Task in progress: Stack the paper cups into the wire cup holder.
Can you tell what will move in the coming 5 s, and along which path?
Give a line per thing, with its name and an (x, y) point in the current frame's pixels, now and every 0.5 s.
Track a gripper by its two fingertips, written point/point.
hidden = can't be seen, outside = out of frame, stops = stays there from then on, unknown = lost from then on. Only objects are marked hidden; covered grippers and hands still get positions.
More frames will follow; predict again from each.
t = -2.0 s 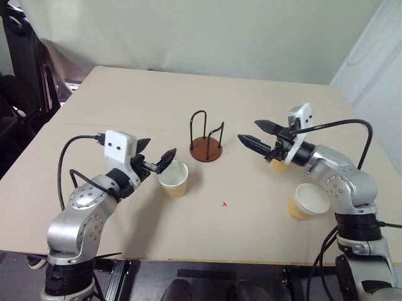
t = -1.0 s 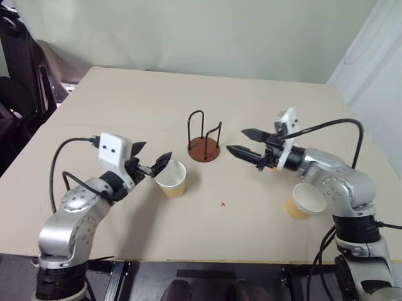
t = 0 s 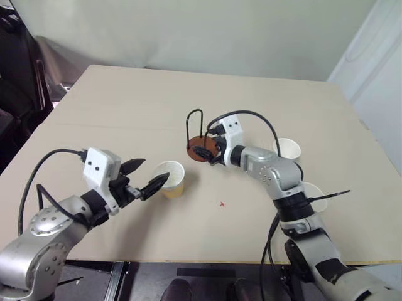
wire cup holder with wooden base: (205, 139) (202, 135) (211, 156) (220, 177) (225, 190) stops
tan and white paper cup: (307, 201) (307, 201) (307, 201) (307, 201) (307, 201) (307, 201) (307, 201) (307, 201) (307, 201) (306, 195) (294, 178)
left gripper: (146, 159)/(170, 172) (145, 160)/(169, 174) (152, 166)/(174, 183) (159, 172)/(179, 191) (163, 175)/(182, 196) (164, 175)/(183, 195) (168, 173)/(186, 193) (173, 173)/(189, 194) stops
right gripper: (208, 139)/(192, 149) (207, 137)/(205, 140) (220, 157)/(219, 160) (234, 177)/(233, 181) (242, 189)/(241, 197) (244, 188)/(240, 212) (273, 187)/(269, 216) (295, 185)/(291, 213) (300, 193)/(294, 221) (306, 195)/(292, 217) (308, 177)/(285, 192)

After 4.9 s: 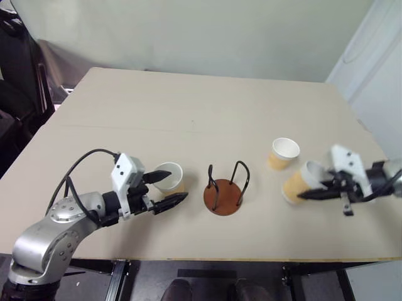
tan and white paper cup: (306, 182) (246, 158) (238, 164) (225, 184) (229, 185) stops
tan and white paper cup: (286, 155) (286, 155) hidden hidden (286, 155) (286, 155) (286, 155) (284, 147) (252, 148) (235, 160) (237, 167)
left gripper: (172, 173)/(188, 193) (173, 172)/(190, 193) (172, 176)/(190, 196) (170, 175)/(188, 194) (169, 175)/(187, 194) (177, 170)/(194, 195) (183, 166)/(199, 196) (182, 169)/(198, 198) (180, 171)/(196, 198) (172, 170)/(189, 198) (168, 169)/(184, 198)
right gripper: (319, 182)/(296, 196) (264, 156)/(241, 176) (249, 164)/(232, 182) (227, 167)/(232, 190) (281, 121)/(274, 145) (279, 138)/(274, 161) (280, 150)/(276, 167) (284, 144)/(278, 154) (260, 145)/(251, 157) (242, 158)/(235, 171) (241, 166)/(236, 178)

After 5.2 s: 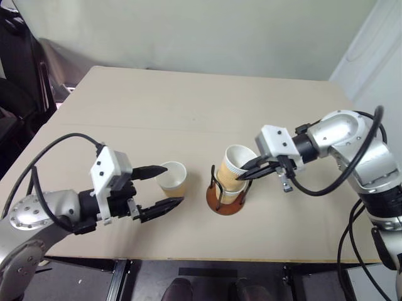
tan and white paper cup: (229, 185) (229, 185) (229, 185) (229, 185) (229, 185) (229, 185) (233, 185) (236, 185) stops
tan and white paper cup: (237, 168) (232, 179) (232, 179) (232, 179) (232, 179) (232, 179) (235, 180) (238, 180) stops
tan and white paper cup: (173, 179) (173, 179) (172, 179) (167, 180) (169, 168) (199, 111) (215, 131) (232, 152) (239, 163) (239, 169) (239, 176)
left gripper: (168, 169)/(184, 198) (166, 168)/(182, 196) (170, 170)/(184, 198) (175, 177)/(184, 200) (175, 171)/(184, 177) (197, 115)/(214, 128) (214, 135)/(226, 148) (231, 155)/(239, 168) (221, 162)/(227, 177) (178, 157)/(188, 175) (134, 152)/(150, 172)
right gripper: (241, 168)/(236, 179) (237, 155)/(244, 186) (267, 132)/(272, 166) (291, 147)/(299, 187) (297, 148)/(303, 186) (290, 144)/(295, 181) (300, 152)/(302, 188) (310, 160)/(309, 195) (320, 163)/(316, 194) (331, 158)/(322, 182) (342, 154)/(329, 169)

